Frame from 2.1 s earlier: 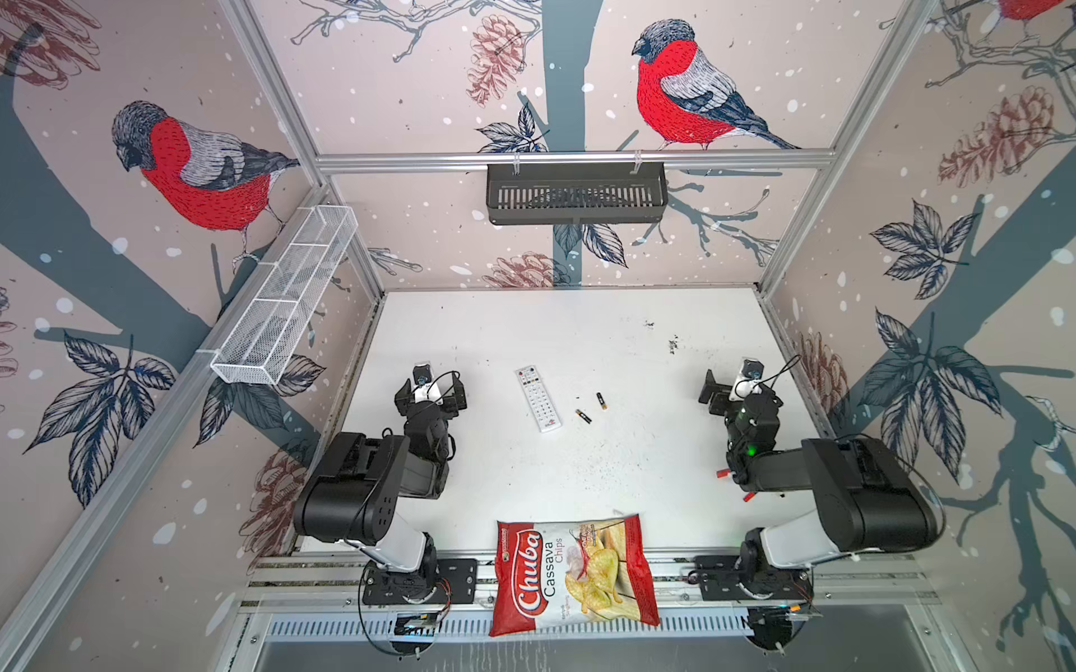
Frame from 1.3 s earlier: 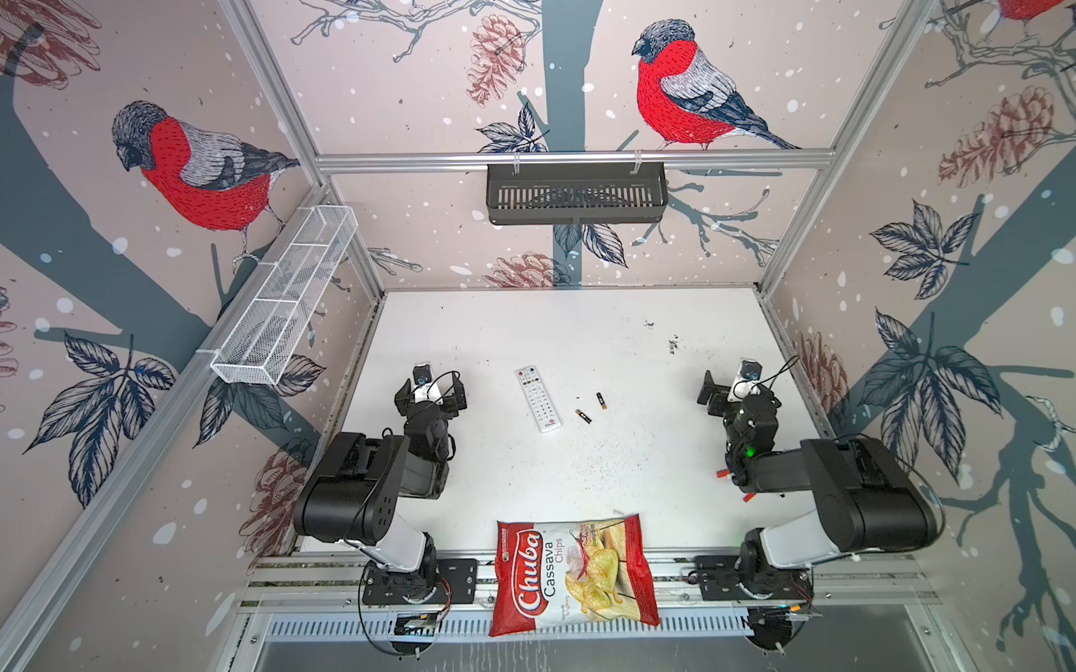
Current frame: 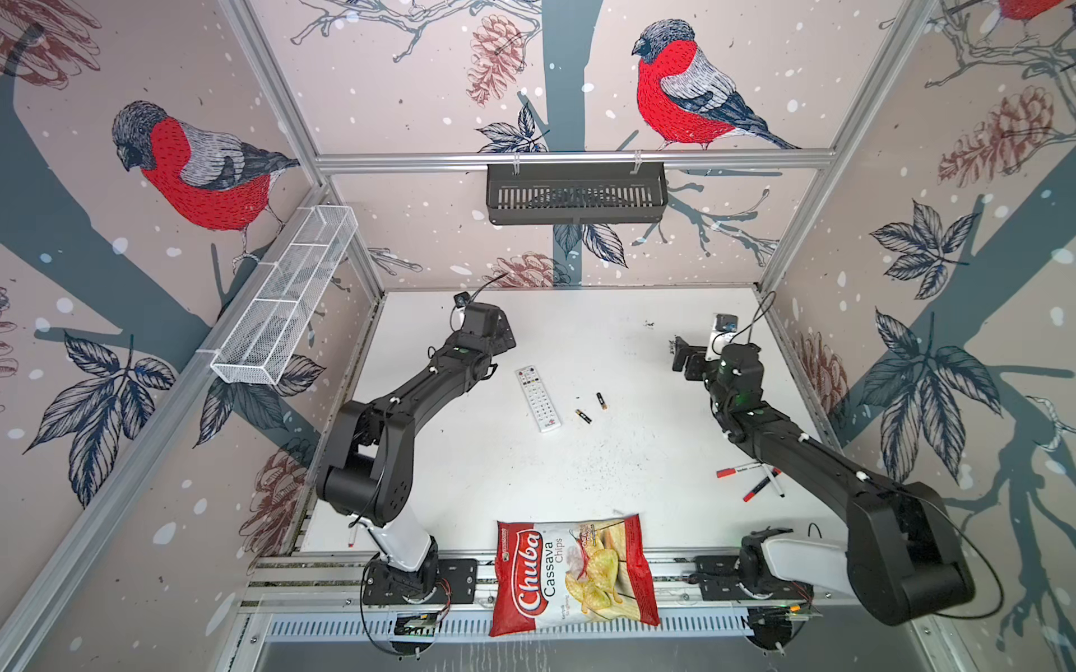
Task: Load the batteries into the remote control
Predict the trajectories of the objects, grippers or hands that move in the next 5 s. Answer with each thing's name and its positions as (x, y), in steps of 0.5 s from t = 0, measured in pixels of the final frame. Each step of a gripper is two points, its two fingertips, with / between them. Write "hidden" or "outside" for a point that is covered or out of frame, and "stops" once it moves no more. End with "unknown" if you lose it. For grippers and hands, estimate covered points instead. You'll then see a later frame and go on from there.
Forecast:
white remote control: (538, 398) (538, 398) (538, 398) (538, 399) (540, 397) (548, 389) (556, 392) (555, 389) (546, 378) (550, 376) (540, 388)
left gripper: (481, 333)/(511, 336) (518, 382)/(553, 374) (520, 399)/(559, 386) (522, 404)/(555, 394) (534, 393)/(548, 398) (554, 378)/(547, 393) (561, 382)/(554, 391) (562, 378)/(556, 387) (560, 361)/(553, 373) (531, 370)/(519, 396) (523, 380)/(519, 403)
right gripper: (676, 339)/(703, 341) (653, 367)/(659, 400) (646, 379)/(656, 413) (638, 383)/(651, 418) (621, 389)/(623, 417) (590, 396)/(578, 415) (561, 403)/(557, 424) (554, 400)/(548, 414) (545, 395)/(538, 402) (548, 398)/(541, 405) (541, 408)/(533, 418)

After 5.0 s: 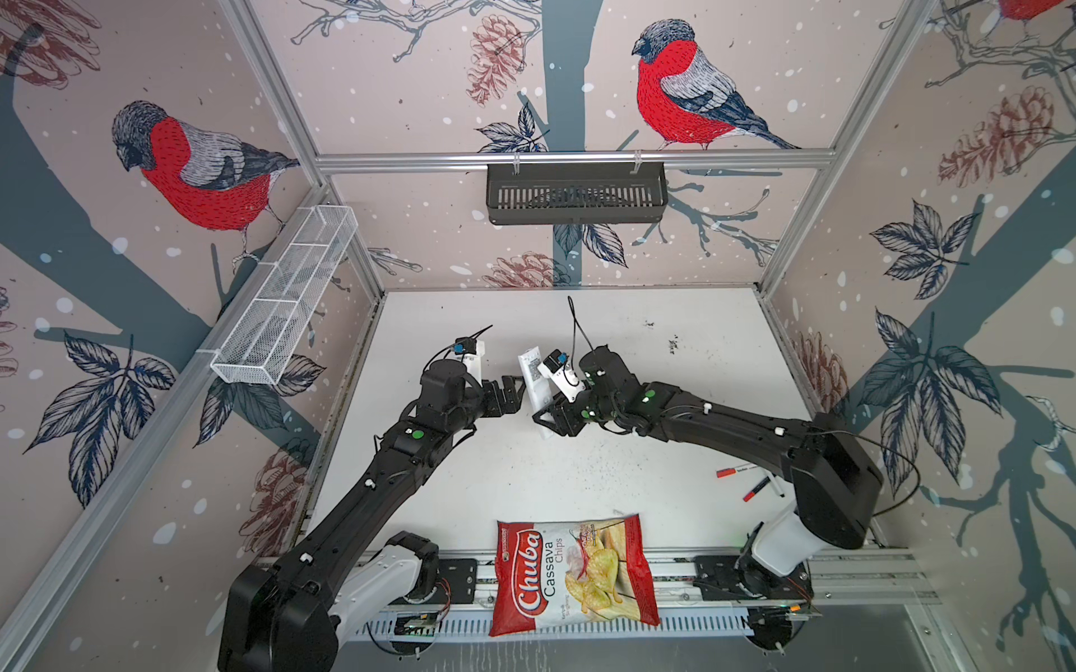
white remote control: (540, 388) (537, 391) (535, 391) (533, 391) (531, 391) (528, 394) (523, 402) (520, 410) (504, 414) (489, 412) (481, 411)
left gripper: (523, 380)/(519, 403) (525, 378)/(522, 401) (529, 379)/(525, 398) (533, 379)/(527, 394) (531, 373)/(530, 388) (533, 373)/(529, 385) (533, 378)/(526, 388) (530, 385)/(523, 395) (504, 390)/(502, 399) (479, 391)/(484, 397) (470, 389)/(477, 394)
right gripper: (541, 408)/(533, 418) (538, 413)/(529, 422) (537, 413)/(527, 422) (536, 413)/(526, 422) (536, 413)/(526, 422) (560, 414)/(545, 432) (565, 409)/(548, 426) (549, 401)/(535, 406) (530, 398)/(521, 403) (510, 401)/(504, 407) (496, 403)/(492, 409)

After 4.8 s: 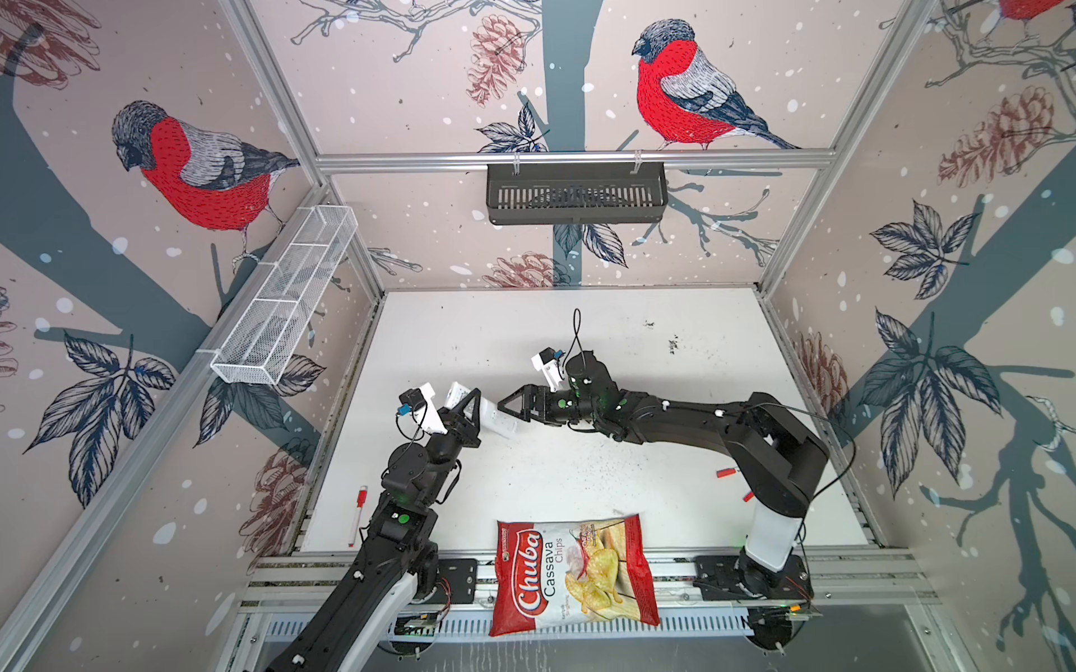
right gripper: (501, 400)/(496, 407) (489, 407)/(486, 413) (484, 407)/(481, 413) (484, 410)/(481, 417) (491, 413)/(488, 420) (501, 412)/(498, 418) (482, 405)/(479, 412) (481, 410)/(477, 417) (484, 413)/(481, 420) (494, 408)/(491, 415) (481, 400)/(477, 407)

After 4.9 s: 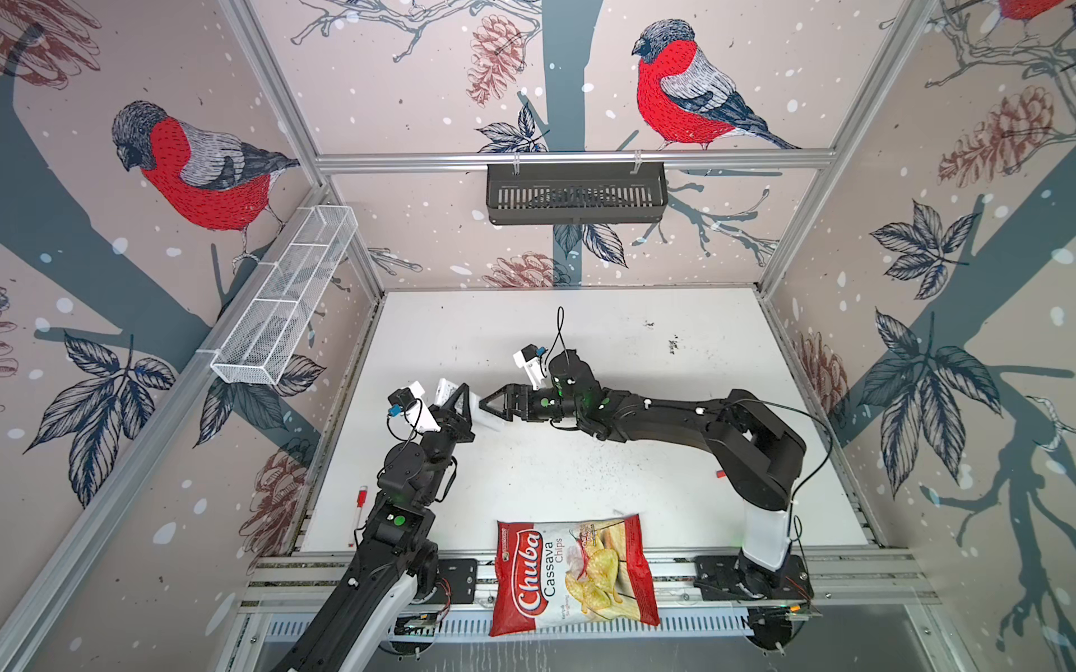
white remote control: (471, 407) (468, 407) (464, 407) (460, 410) (467, 414) (474, 414) (478, 412) (479, 410) (478, 408) (480, 403) (496, 405)
left gripper: (461, 385)/(467, 390) (458, 385)/(464, 390) (454, 386)/(461, 391) (451, 390)/(458, 395) (457, 393)/(463, 398) (462, 392)/(469, 397) (466, 390)/(473, 395) (467, 388)/(474, 393) (467, 385)/(474, 390) (469, 381)/(475, 387) (489, 383)/(494, 389)
right gripper: (481, 400)/(477, 407) (479, 402)/(475, 408) (476, 404)/(473, 410) (472, 407)/(469, 414) (477, 411)/(474, 418) (483, 410)/(479, 417) (488, 410)/(484, 417) (491, 408)/(488, 414) (494, 404)/(492, 411) (504, 404)/(502, 411) (517, 422)/(512, 428)

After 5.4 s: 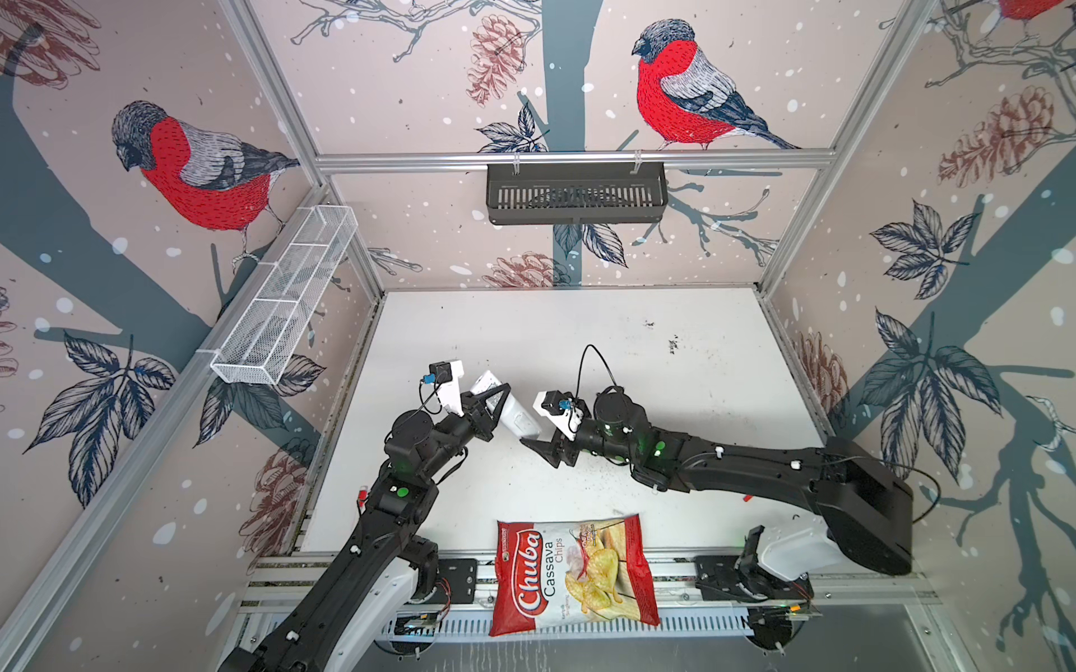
right gripper: (526, 435)/(519, 440) (520, 423)/(513, 428) (518, 421)/(511, 426) (518, 420)/(511, 425) (518, 419)/(511, 424) (518, 418)/(511, 423) (536, 407)/(529, 412) (567, 385)/(560, 390) (605, 398)/(603, 408) (635, 406)/(637, 422) (630, 395)/(634, 413)

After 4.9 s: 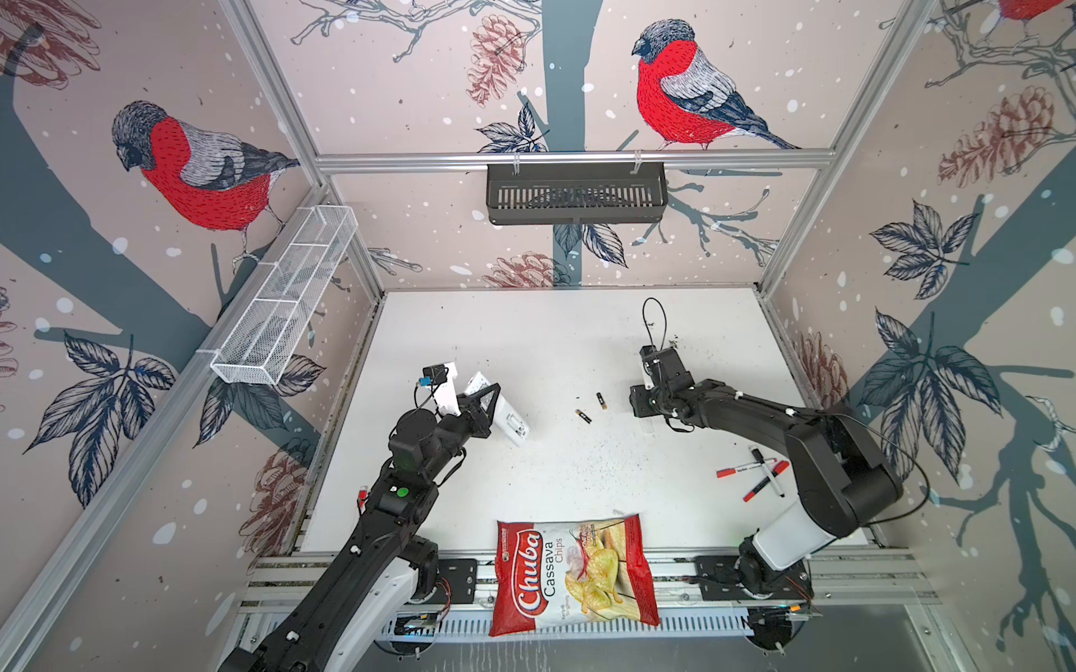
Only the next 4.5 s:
white remote control: (498, 407) (500, 408) (510, 412) (513, 415) (518, 419) stops
black and orange battery: (602, 400) (602, 400) hidden hidden hidden hidden hidden hidden hidden (582, 413)
left gripper: (496, 385)/(499, 391) (498, 385)/(502, 392) (510, 388)/(511, 395) (513, 390)/(514, 396) (520, 395)/(522, 402) stops
right gripper: (632, 398)/(635, 415) (617, 388)/(627, 409) (595, 397)/(610, 415) (578, 410)/(597, 430) (577, 411)/(597, 432) (589, 404)/(605, 426) (597, 398)/(608, 417) (595, 400)/(602, 413) (592, 405)/(593, 415) (588, 410)/(585, 417)

